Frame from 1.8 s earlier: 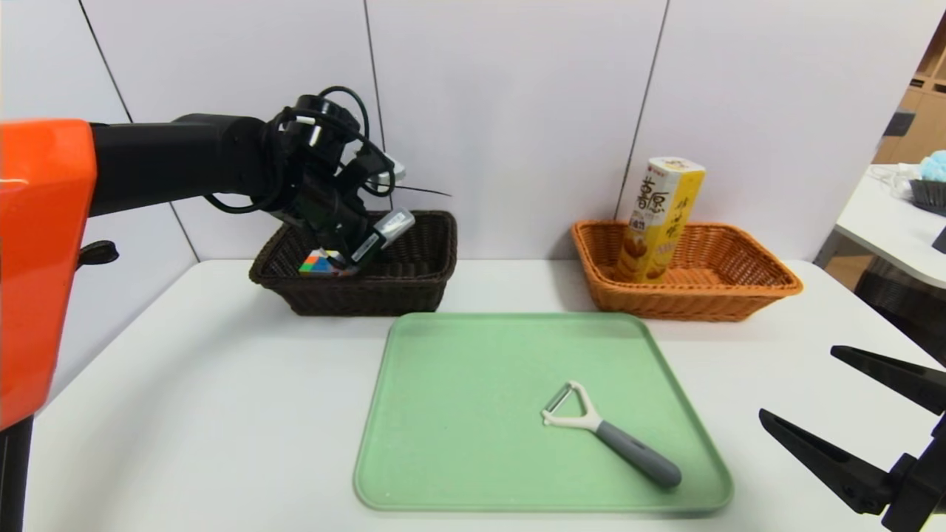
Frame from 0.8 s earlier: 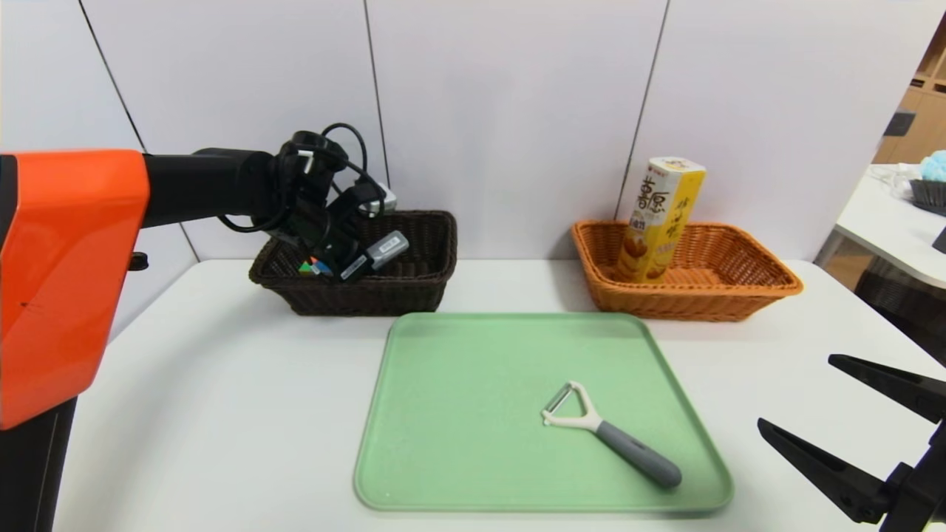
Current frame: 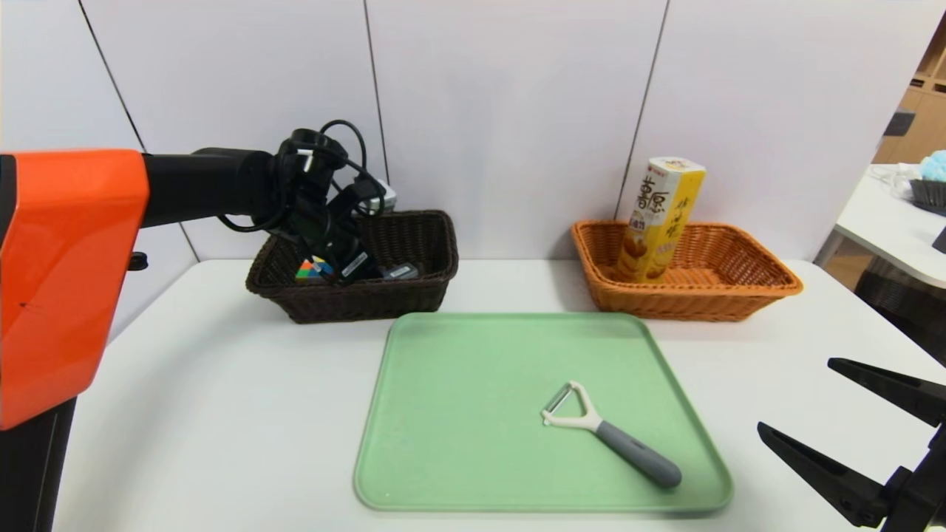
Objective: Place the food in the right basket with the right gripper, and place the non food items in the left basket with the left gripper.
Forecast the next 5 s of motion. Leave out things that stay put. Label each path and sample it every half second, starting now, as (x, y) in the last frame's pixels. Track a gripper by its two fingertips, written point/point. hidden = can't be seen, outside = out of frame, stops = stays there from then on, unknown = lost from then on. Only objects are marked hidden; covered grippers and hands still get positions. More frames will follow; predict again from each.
robot's left gripper: (356, 246)/(382, 276) (351, 188)/(387, 227) (343, 162)/(398, 207) (357, 248)/(453, 264) (420, 320)/(542, 326) (438, 361)/(559, 377) (429, 356)/(555, 376) (432, 354)/(563, 379) (429, 352)/(560, 377) (434, 354)/(569, 380) (436, 354)/(573, 381)
robot's right gripper: (764, 430)/(831, 369) (765, 429)/(832, 368) (766, 428)/(833, 367) (768, 428)/(836, 367) (770, 428)/(838, 367) (760, 430)/(826, 370) (735, 423)/(799, 373) (692, 409)/(751, 370) (660, 434)/(713, 379) (668, 440)/(721, 381) (665, 444)/(717, 381)

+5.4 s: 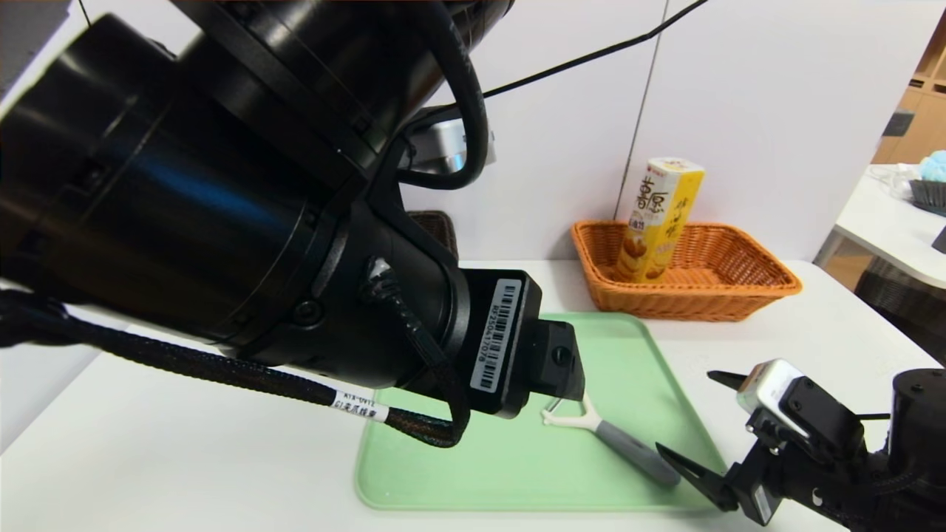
robot's left gripper: (438, 356)/(576, 384) (436, 357)/(575, 386) (438, 357)/(579, 387) (436, 359)/(576, 388) (431, 358)/(571, 388) (434, 359)/(574, 389) (431, 364)/(570, 396) (428, 365)/(567, 396) (432, 351)/(565, 382) (489, 383)/(629, 435) (533, 407)/(664, 446)
robot's right gripper: (665, 449)/(713, 382) (667, 452)/(714, 387) (662, 453)/(708, 386) (641, 445)/(687, 375) (643, 450)/(689, 381) (645, 460)/(689, 389) (641, 457)/(687, 385) (696, 403)/(758, 349) (720, 391)/(793, 337) (725, 396)/(798, 342) (728, 406)/(801, 351)

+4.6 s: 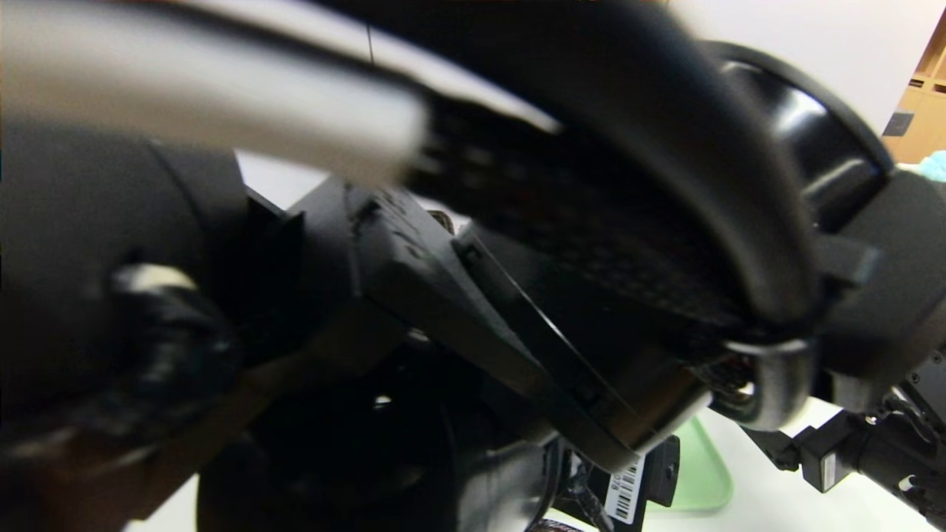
white peeler with grey handle: hidden hidden hidden hidden hidden hidden hidden hidden hidden (473, 236) (451, 223)
robot's left gripper: (500, 389)/(640, 436) (538, 412)/(664, 448) (554, 426)/(661, 453) (558, 445)/(654, 472) (538, 439)/(623, 460) (546, 443)/(598, 456) (561, 453)/(576, 457) (568, 453)/(584, 458) (567, 389)/(585, 396) (490, 287)/(505, 292) (422, 234)/(435, 239)
robot's right gripper: (726, 400)/(799, 346) (729, 406)/(802, 351) (731, 404)/(806, 350) (732, 410)/(806, 355) (733, 417)/(806, 361) (731, 419)/(804, 362) (731, 418)/(804, 361) (732, 422)/(805, 365) (733, 428)/(804, 370) stops

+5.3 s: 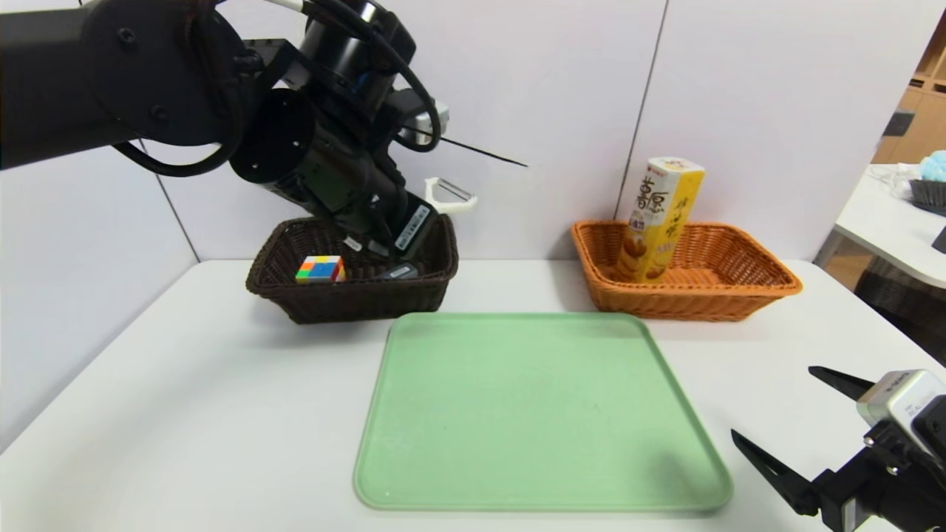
white peeler with grey handle: (429, 210) (403, 219) (386, 224) (383, 226) (377, 240) (370, 255) (372, 265) (379, 270) stops
robot's left gripper: (400, 223)/(412, 231) (369, 221)/(376, 231) (358, 229)/(363, 239) (369, 225)/(372, 235) (362, 239)/(365, 248) (359, 259)/(362, 267) (359, 257)/(365, 276) (354, 226)/(368, 265) (358, 171)/(388, 219) (322, 137)/(381, 179) (213, 202)/(289, 249)
robot's right gripper: (739, 435)/(811, 377) (737, 433)/(809, 374) (737, 432)/(810, 373) (739, 434)/(812, 375) (739, 435)/(812, 375) (739, 437)/(811, 376) (739, 441)/(810, 379) (739, 444)/(810, 382) (740, 441)/(810, 379) (746, 418)/(823, 359) (754, 394)/(838, 341)

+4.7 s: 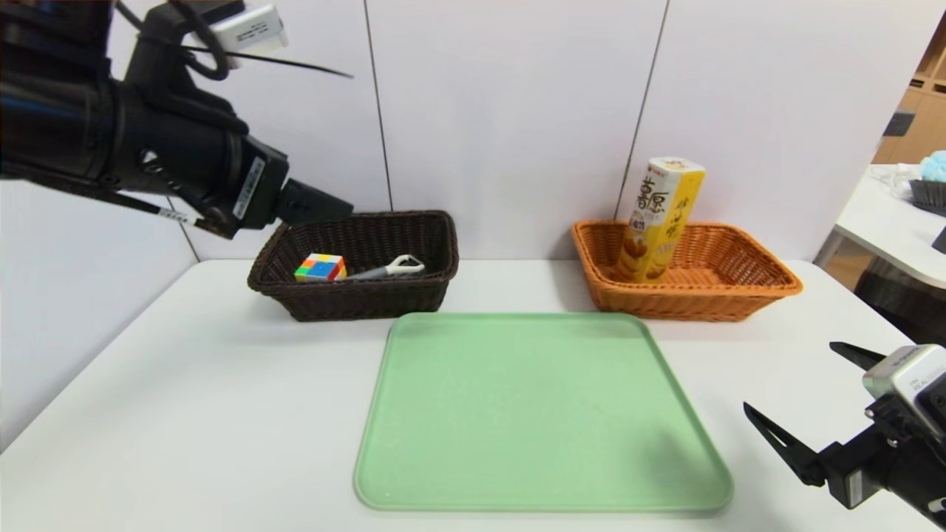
robot's left gripper: (278, 167)/(343, 211) (158, 257)/(240, 311) (78, 362)/(173, 418) (22, 411)/(128, 453) outside/(104, 465) outside/(77, 469) outside/(30, 481) outside/(23, 518) outside outside outside
robot's right gripper: (751, 408)/(832, 352) (752, 383)/(837, 330) (758, 352)/(849, 303) (786, 343)/(886, 299) (824, 348)/(935, 314) (864, 375)/outside (925, 392)/outside outside outside outside outside

